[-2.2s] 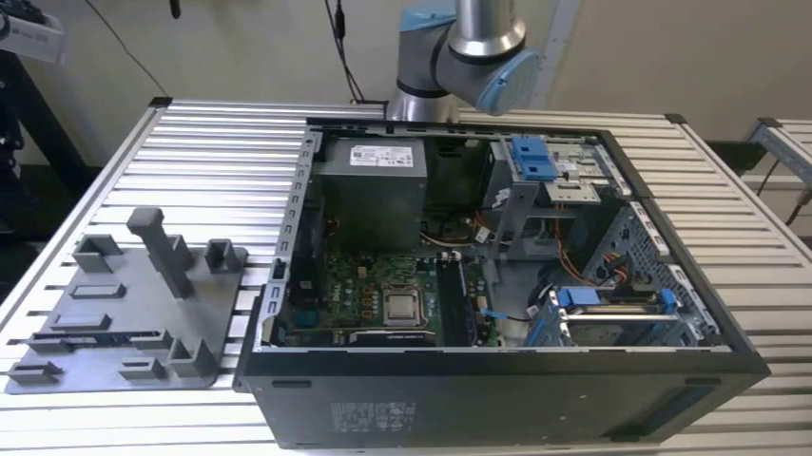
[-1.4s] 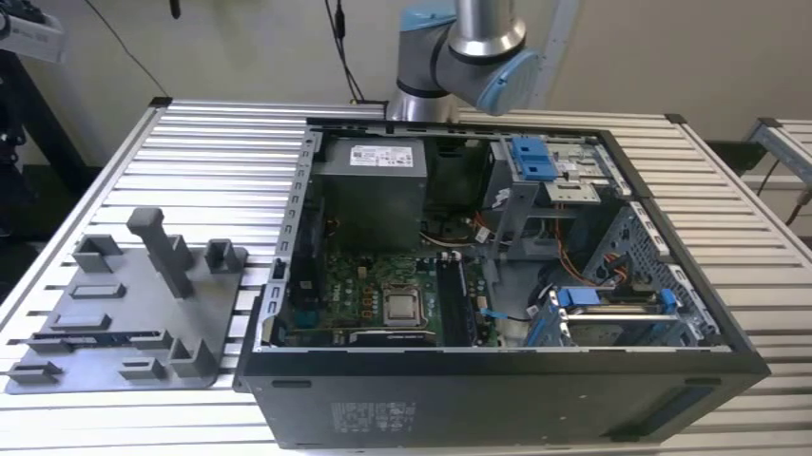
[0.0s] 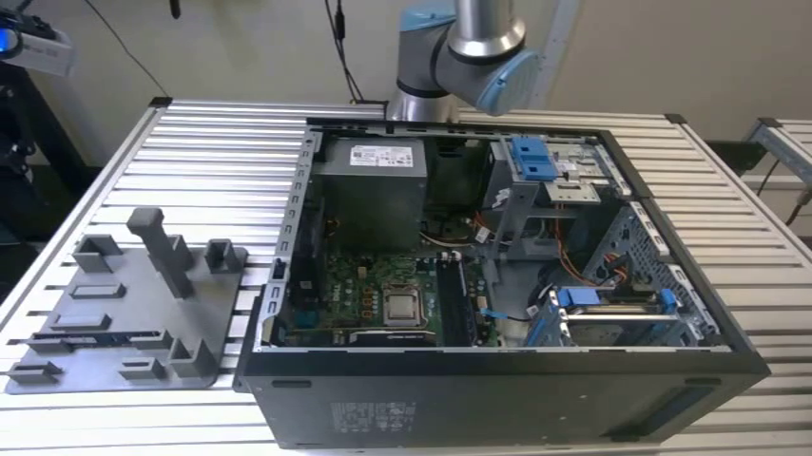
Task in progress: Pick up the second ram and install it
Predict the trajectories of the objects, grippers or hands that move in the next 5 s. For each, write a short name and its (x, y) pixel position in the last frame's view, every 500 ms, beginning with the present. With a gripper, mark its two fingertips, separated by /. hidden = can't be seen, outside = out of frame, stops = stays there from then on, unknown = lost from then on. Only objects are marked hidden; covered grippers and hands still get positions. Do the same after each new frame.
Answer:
gripper: (27, 217)/(7, 249) (28, 218)/(8, 250) (28, 219)/(8, 251) (31, 224)/(12, 256) (37, 229)/(18, 261) (40, 233)/(22, 264) (44, 237)/(25, 268) (48, 241)/(30, 273) (52, 246)/(35, 277) (56, 250)/(39, 281) (61, 255)/(45, 286)

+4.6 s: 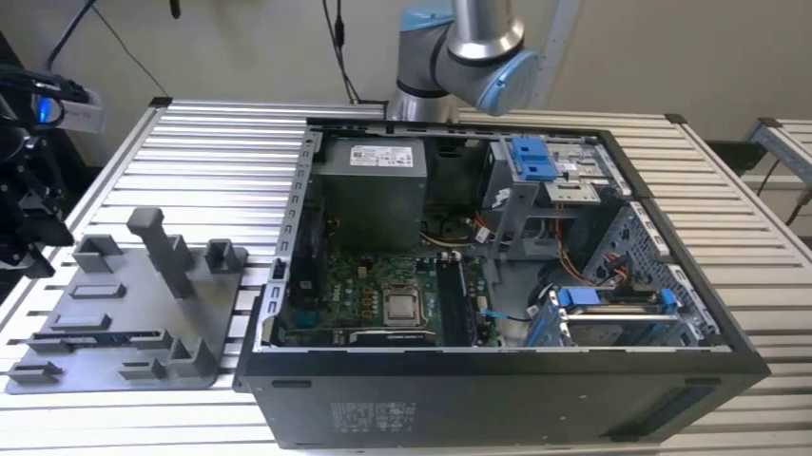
gripper: (57, 251)/(40, 282) (61, 256)/(45, 287) (63, 260)/(48, 291) (68, 265)/(53, 296) (73, 270)/(58, 300) (77, 274)/(63, 304) (80, 278)/(66, 308) (83, 282)/(70, 312) (87, 288)/(74, 318) (89, 297)/(77, 327) (91, 303)/(79, 334)

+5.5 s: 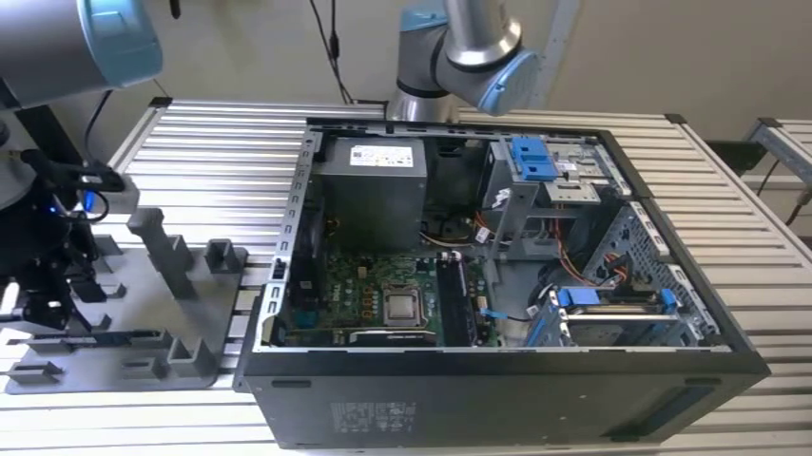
gripper: (92, 308)/(80, 338) (94, 312)/(82, 342) (94, 318)/(82, 348) (95, 323)/(83, 354) (96, 328)/(85, 359) (98, 330)/(87, 361) (99, 331)/(88, 362) (99, 331)/(88, 362) (99, 332)/(88, 361) (97, 340)/(92, 354) (95, 344)/(94, 349)

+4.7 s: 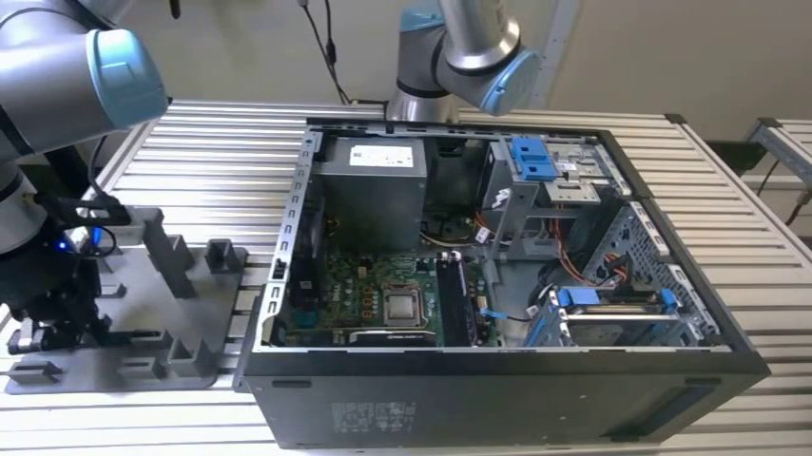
RAM stick: (98, 339) (98, 339) (98, 338) (98, 338) (98, 338) (96, 337) (94, 334) (92, 332) (90, 330) stops
gripper: (96, 342)/(93, 351) (95, 345)/(94, 348) (95, 345)/(94, 348) (95, 345)/(94, 348) (95, 345)/(94, 348) (93, 343)/(92, 346) (90, 340)/(89, 343) (88, 338)/(87, 341) (86, 336)/(85, 339) (85, 333)/(83, 336) (82, 330)/(81, 334)

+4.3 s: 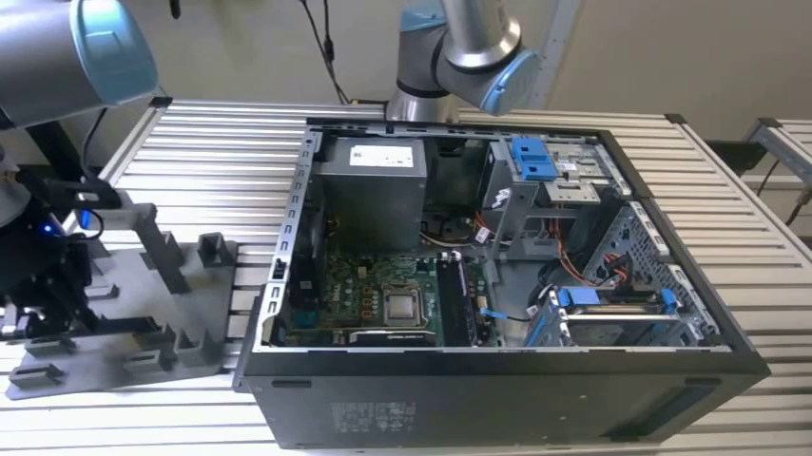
RAM stick: (89, 328) (87, 326) (85, 325) (82, 323) (80, 321) (78, 318) (76, 315) (73, 312) stops
gripper: (85, 334)/(84, 338) (83, 331)/(82, 335) (82, 329)/(80, 333) (80, 328)/(79, 331) (78, 325)/(76, 329) (75, 323)/(74, 326) (74, 320)/(72, 323) (70, 317)/(69, 320) stops

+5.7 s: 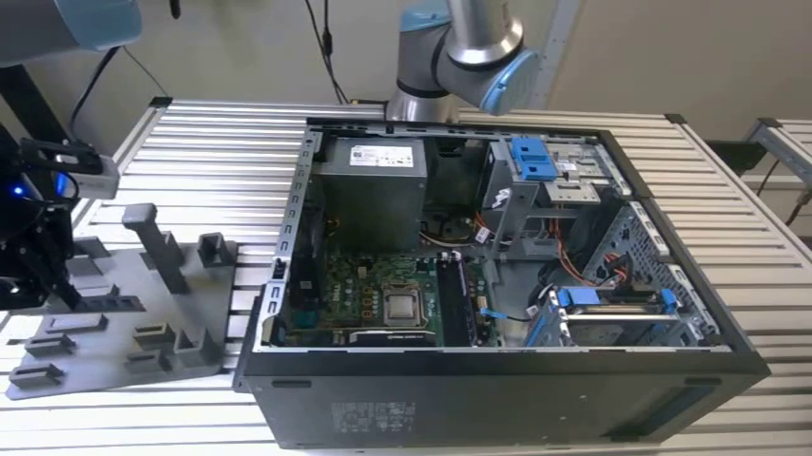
RAM stick: (69, 305) (64, 302) (60, 298) (57, 294) (52, 288) (47, 282) (41, 275) (35, 267) (29, 258) (23, 249) (15, 241)
gripper: (65, 311)/(63, 315) (62, 308)/(60, 311) (58, 303)/(56, 307) (53, 299)/(51, 303) (48, 294)/(46, 298) (42, 288)/(40, 291) (35, 281)/(33, 284) (27, 272)/(25, 276) (18, 264)/(16, 267) (8, 254)/(6, 257) outside

